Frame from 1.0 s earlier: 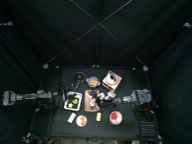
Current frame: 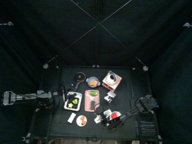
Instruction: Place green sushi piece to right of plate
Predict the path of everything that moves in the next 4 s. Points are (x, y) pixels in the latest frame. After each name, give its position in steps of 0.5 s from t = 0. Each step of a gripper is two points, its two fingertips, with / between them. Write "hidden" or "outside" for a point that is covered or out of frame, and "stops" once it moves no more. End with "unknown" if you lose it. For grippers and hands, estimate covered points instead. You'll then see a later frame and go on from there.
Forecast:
dark green sushi piece: (102, 115) (106, 116) (107, 115) (106, 114) stops
right gripper: (101, 116)/(104, 114) (104, 117)/(108, 116) (105, 116)/(109, 115) (104, 114)/(108, 113) (104, 114)/(108, 113) (104, 114)/(108, 113) (104, 114)/(108, 113) (103, 114)/(107, 114) (103, 115)/(107, 114)

